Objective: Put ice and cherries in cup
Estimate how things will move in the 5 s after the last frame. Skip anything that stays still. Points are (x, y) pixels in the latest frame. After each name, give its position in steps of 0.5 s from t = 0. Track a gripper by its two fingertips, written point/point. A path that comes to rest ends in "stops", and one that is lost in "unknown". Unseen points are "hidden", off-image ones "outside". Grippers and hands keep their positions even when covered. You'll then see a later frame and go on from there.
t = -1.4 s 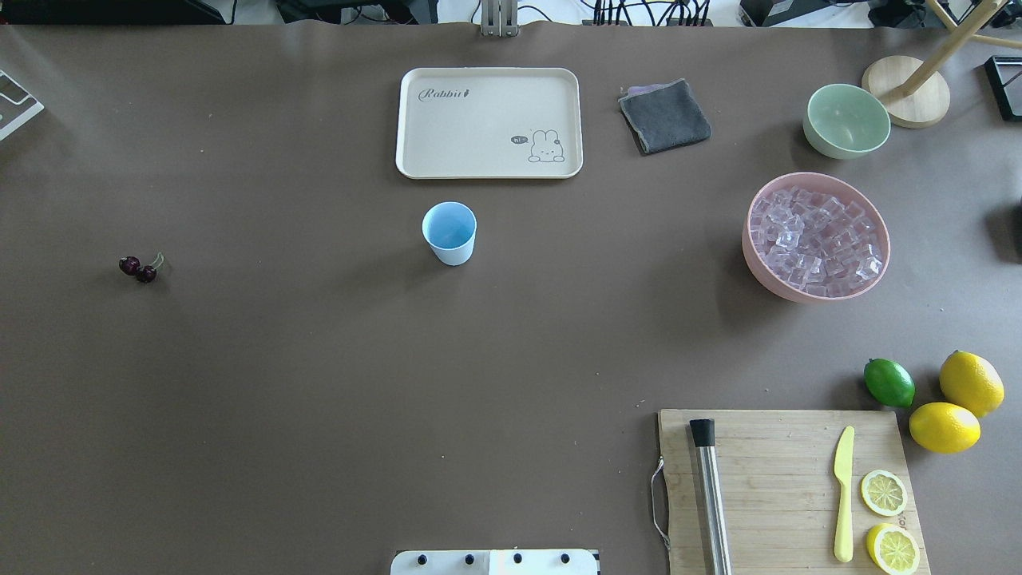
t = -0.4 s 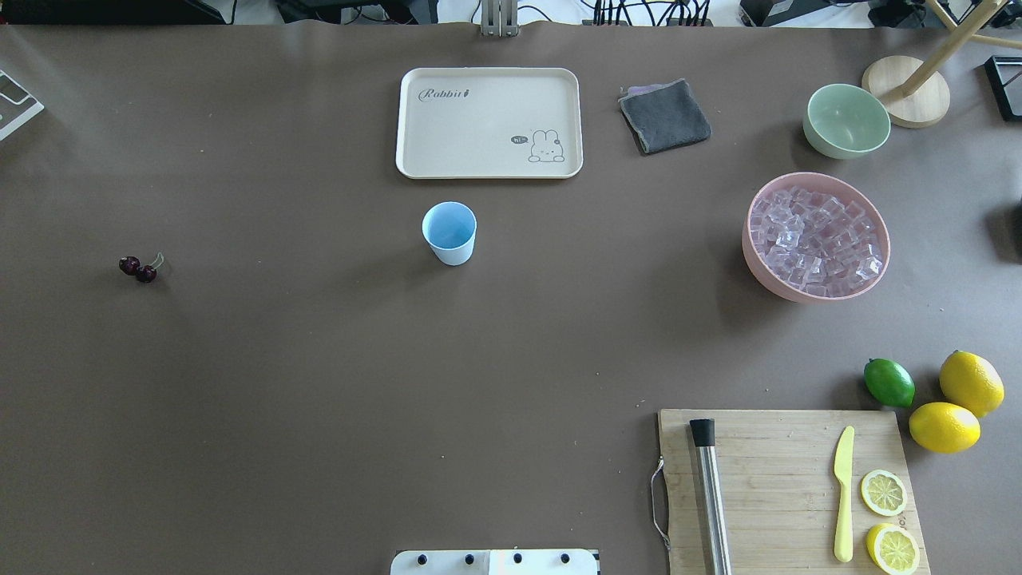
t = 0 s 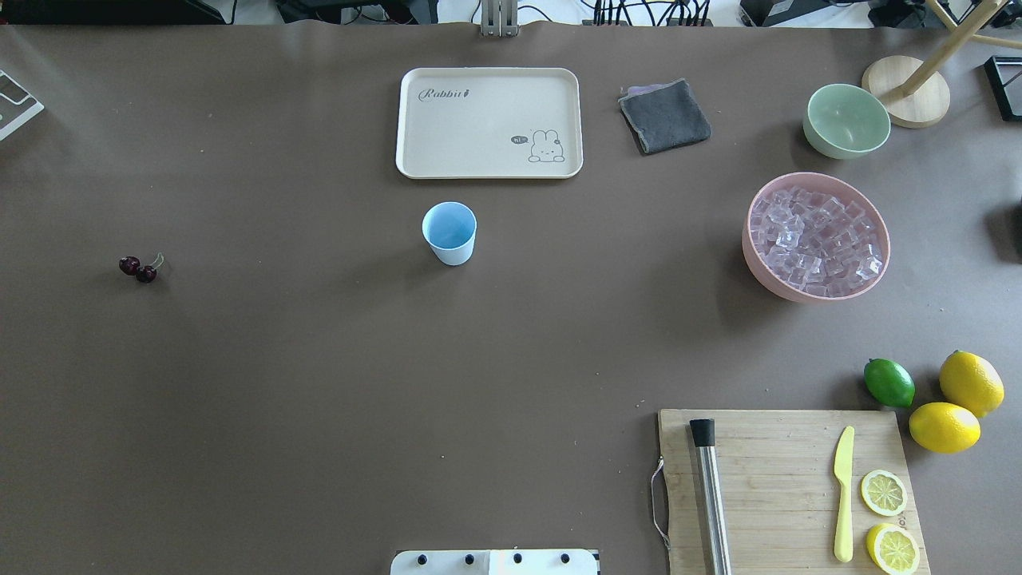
clear ice cube: (794, 275) (794, 275) (794, 275) (794, 275) (794, 275) (794, 275) (794, 275) (800, 269) (817, 244) (798, 189) (777, 133)
robot's right gripper: outside outside (933, 129)/(987, 126) (845, 182)/(887, 174) (791, 241)/(834, 225) (782, 265)/(821, 249) (778, 276)/(816, 261) (785, 269)/(809, 259) (801, 240)/(825, 231) (813, 204)/(838, 196) (787, 134)/(814, 127)

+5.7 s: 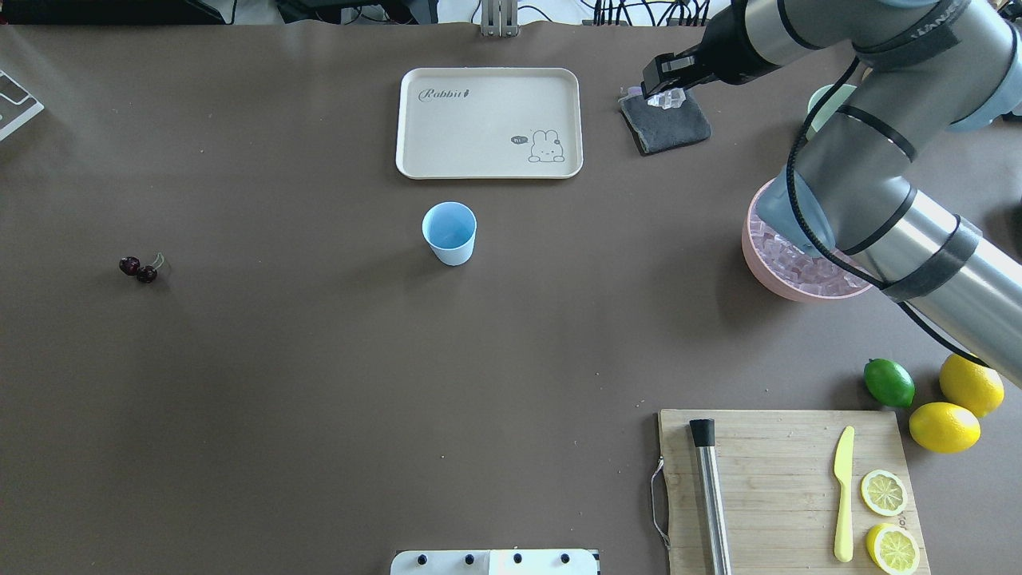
clear ice cube: (666, 97) (559, 147) (467, 172) (447, 198) (447, 218) (447, 228) (450, 234) stops
robot's right gripper: (647, 91)/(677, 85) (541, 139)/(572, 133) (458, 164)/(490, 158) (439, 186)/(470, 179) (441, 204)/(472, 196) (435, 213)/(465, 205) (428, 214)/(470, 202) (441, 193)/(498, 176) (590, 151)/(643, 136) (715, 152)/(771, 131) (781, 198)/(834, 169)

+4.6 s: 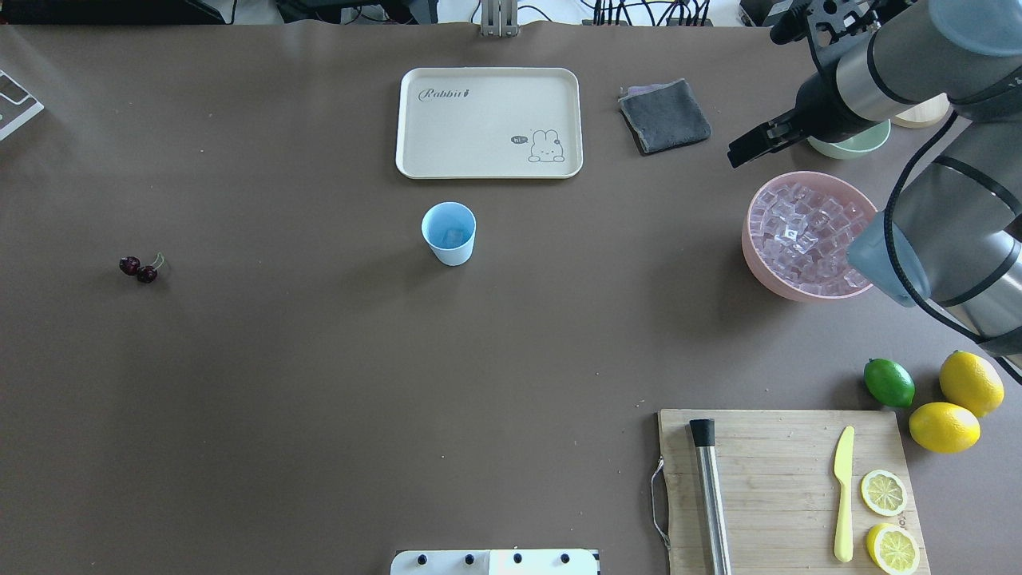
clear ice cube: (786, 259) (786, 259) (786, 259) (786, 259) (786, 259) (789, 255) (798, 246) (812, 231) (811, 196) (761, 155) (653, 136)
robot's right gripper: (731, 160)/(787, 137) (785, 205)/(836, 176) (806, 242)/(846, 213) (797, 258)/(832, 231) (783, 257)/(817, 231) (784, 255)/(815, 231) (798, 245)/(813, 234) (812, 232)/(824, 224) (819, 199)/(832, 190) (763, 140)/(778, 134) (640, 131)/(656, 128)

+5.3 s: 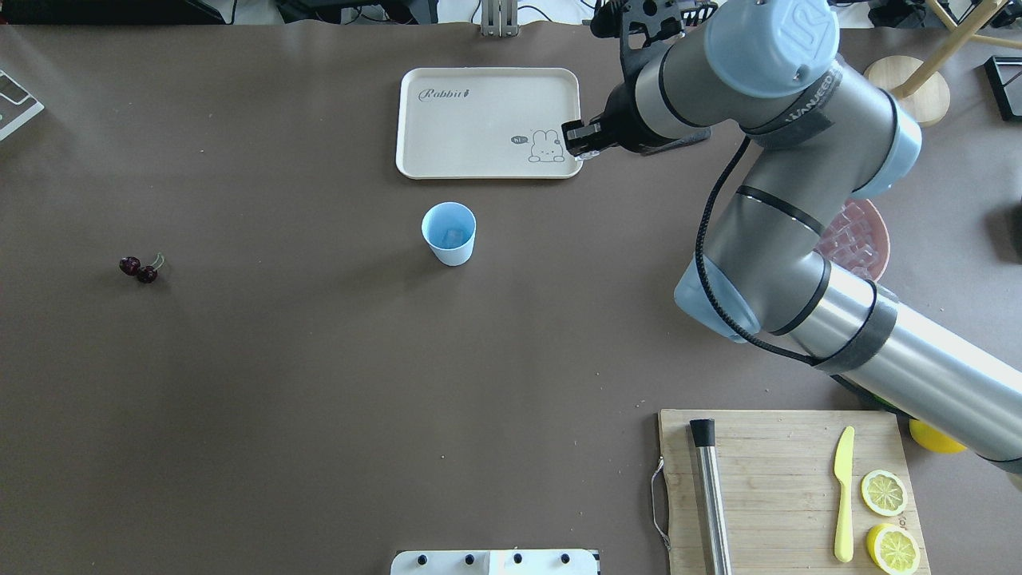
clear ice cube: (584, 152) (479, 186) (436, 228) (438, 238) stops
robot's left gripper: outside outside outside outside outside outside (20, 123)/(74, 134) (29, 168)/(82, 178) (57, 216)/(93, 226) (91, 235)/(120, 247) (107, 254)/(136, 267)
robot's right gripper: (576, 148)/(592, 145) (483, 174)/(500, 171) (442, 208)/(457, 204) (436, 215)/(458, 209) (448, 175)/(507, 163) (599, 108)/(652, 97) (778, 59)/(824, 50) (909, 91)/(950, 73) (960, 114)/(1001, 93) (972, 127)/(1013, 105) (975, 127)/(1017, 105)

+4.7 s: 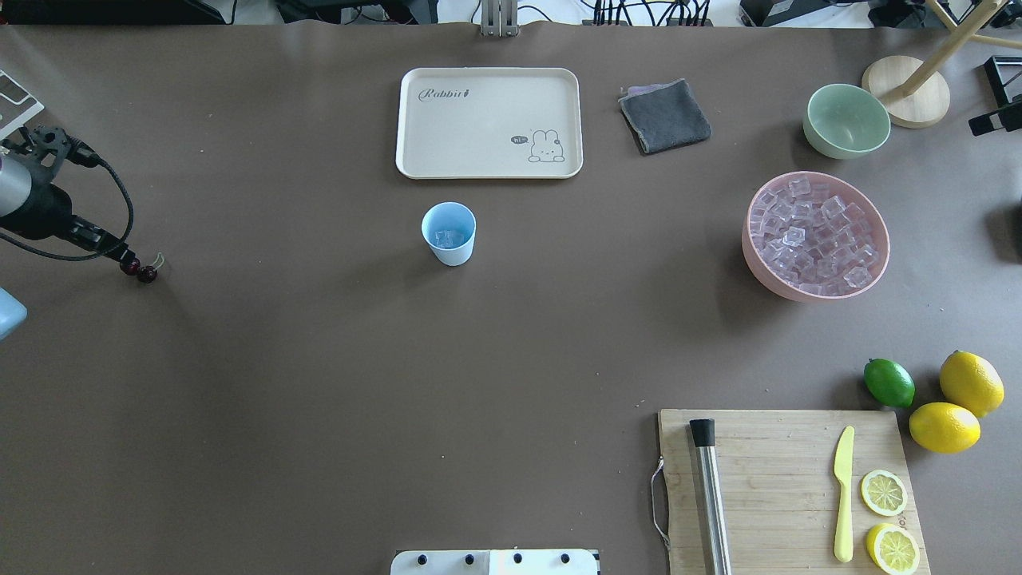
pair of dark cherries: (141, 268) (141, 268) (141, 268) (141, 268) (144, 268) (151, 267) (170, 254) (224, 204) (277, 155) (345, 135) (415, 162)
robot's left gripper: (101, 244)/(130, 258) (109, 257)/(137, 271) (107, 260)/(135, 273) (111, 262)/(135, 273) (117, 264)/(138, 274) (128, 269)/(143, 277) (145, 258)/(154, 263) (169, 209)/(178, 214) (236, 139)/(244, 143) (322, 128)/(331, 132) (403, 163)/(412, 168)
robot's right gripper: (973, 127)/(1014, 106) (978, 126)/(1019, 105) (982, 129)/outside (984, 132)/outside (984, 129)/outside (983, 128)/outside (986, 133)/outside (989, 142)/outside (988, 148)/outside (983, 155)/outside (983, 157)/outside

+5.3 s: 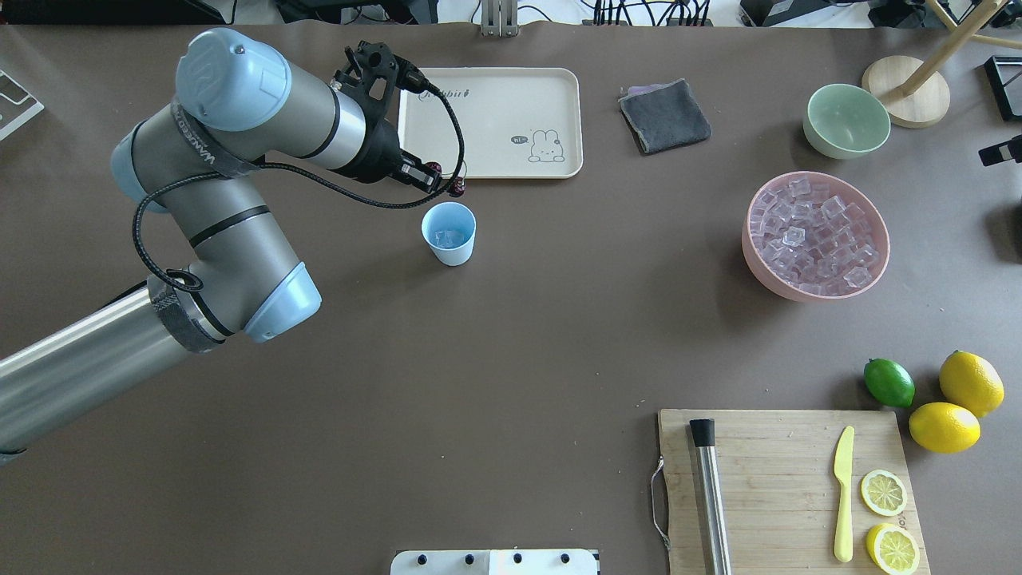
pair of dark cherries: (447, 179) (445, 198) (447, 217) (449, 238) stops
robot's left gripper: (425, 177)/(434, 182) (425, 196)/(434, 202) (427, 209)/(436, 215) (417, 217)/(436, 231) (357, 163)/(399, 189) (205, 79)/(258, 88) (48, 66)/(109, 63) outside outside outside outside
robot's right gripper: (984, 158)/outside (984, 159)/outside (986, 160)/outside (985, 159)/outside (994, 169)/outside outside outside outside outside stops

